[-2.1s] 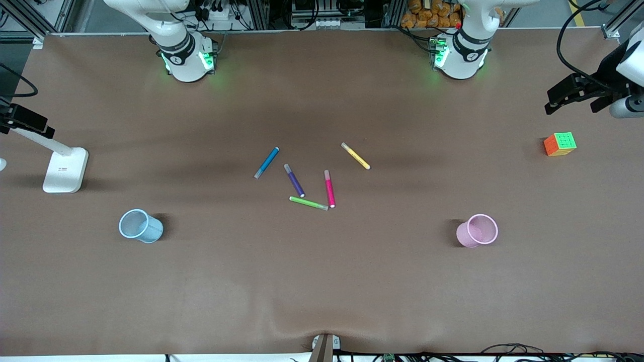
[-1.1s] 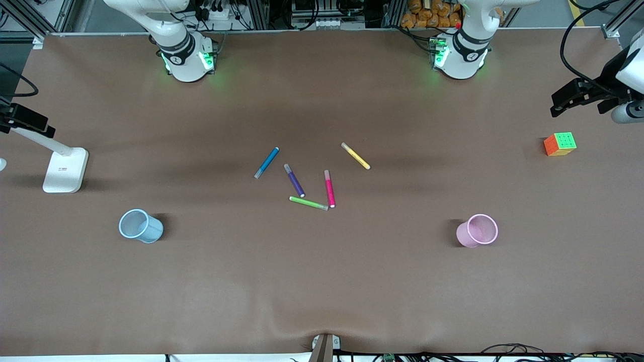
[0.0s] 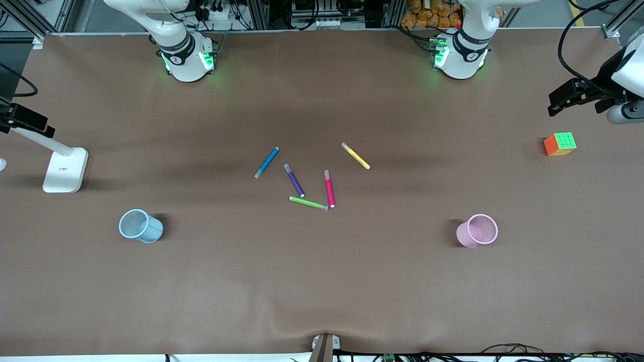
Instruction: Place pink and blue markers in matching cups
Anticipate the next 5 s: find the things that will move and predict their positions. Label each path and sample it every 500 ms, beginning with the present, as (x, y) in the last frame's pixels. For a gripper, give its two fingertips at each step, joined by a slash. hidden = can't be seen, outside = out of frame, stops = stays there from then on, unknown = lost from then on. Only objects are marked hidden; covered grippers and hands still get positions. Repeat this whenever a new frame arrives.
pink marker: (329, 189) (329, 189) (329, 189) (329, 189) (329, 189) (329, 189) (329, 189) (329, 189) (329, 189) (330, 191) (338, 199)
robot's left gripper: (552, 114)/(596, 110) (550, 113)/(593, 109) (542, 115)/(585, 111) (479, 140)/(518, 136) (400, 161)/(433, 157) (346, 172)/(374, 165) (324, 177)/(345, 170) (323, 178)/(337, 173) (321, 178)/(333, 174) (324, 178)/(329, 176) (328, 188)/(332, 186)
robot's right gripper: (12, 129)/(52, 133) (11, 128)/(52, 133) (10, 128)/(50, 133) (11, 128)/(49, 133) (11, 128)/(49, 133) (40, 150)/(75, 154) (50, 155)/(83, 162) (88, 160)/(120, 170) (131, 176)/(159, 190) (171, 176)/(197, 190) (206, 176)/(231, 189)

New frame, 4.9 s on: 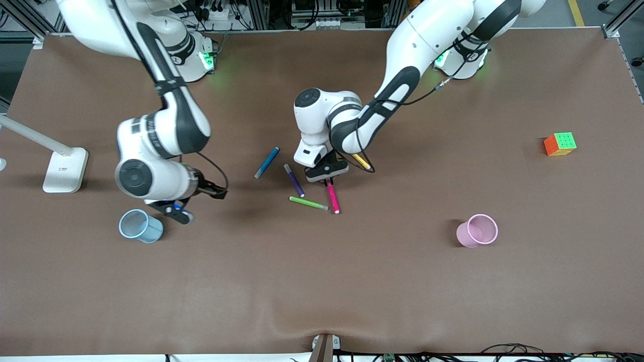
pink marker: (333, 195) (352, 211) (407, 224) (457, 224) (482, 211) (482, 210) (478, 215) (474, 220) (476, 228) stops
blue marker: (267, 163) (267, 163) (267, 163) (267, 163) (267, 163) (267, 163) (260, 161) (230, 181) (172, 204) (134, 225) (134, 227)
robot's left gripper: (326, 183)/(331, 182) (341, 197)/(346, 195) (392, 208)/(397, 205) (446, 210)/(450, 206) (475, 197)/(480, 194) (479, 199)/(483, 196) (473, 204)/(477, 201) (473, 209)/(478, 204) (487, 222)/(504, 205) (523, 215)/(549, 201) (550, 184)/(586, 175)
robot's right gripper: (197, 176)/(222, 189) (226, 177)/(248, 188) (243, 174)/(261, 184) (247, 173)/(261, 181) (253, 171)/(263, 177) (257, 174)/(261, 177) (251, 171)/(255, 174) (214, 196)/(219, 199) (154, 223)/(159, 225) (115, 246)/(121, 248) (103, 257)/(108, 258)

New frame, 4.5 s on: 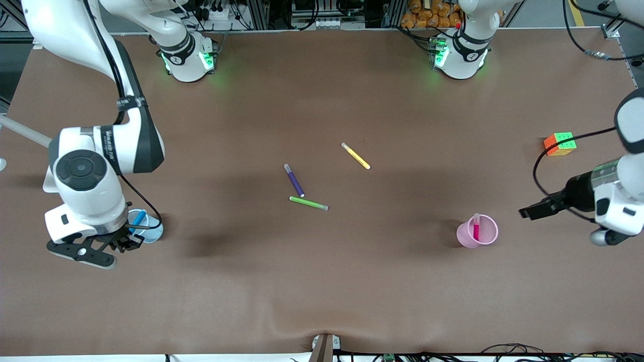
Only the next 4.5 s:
robot's left gripper: (523, 214)/(550, 200) (550, 183)/(586, 174) (569, 150)/(614, 145) (566, 127)/(612, 121) (574, 99)/(622, 92) (561, 100)/(608, 95) (535, 101)/(579, 97) (535, 100)/(580, 98) (541, 103)/(585, 100) (545, 105)/(589, 102)
robot's right gripper: (115, 247)/(121, 249) (103, 257)/(109, 258) (116, 252)/(122, 253) (113, 248)/(127, 251) (100, 242)/(134, 249) (102, 238)/(138, 245) (65, 215)/(102, 221) (32, 166)/(71, 172) (24, 127)/(65, 132) (40, 122)/(79, 124)

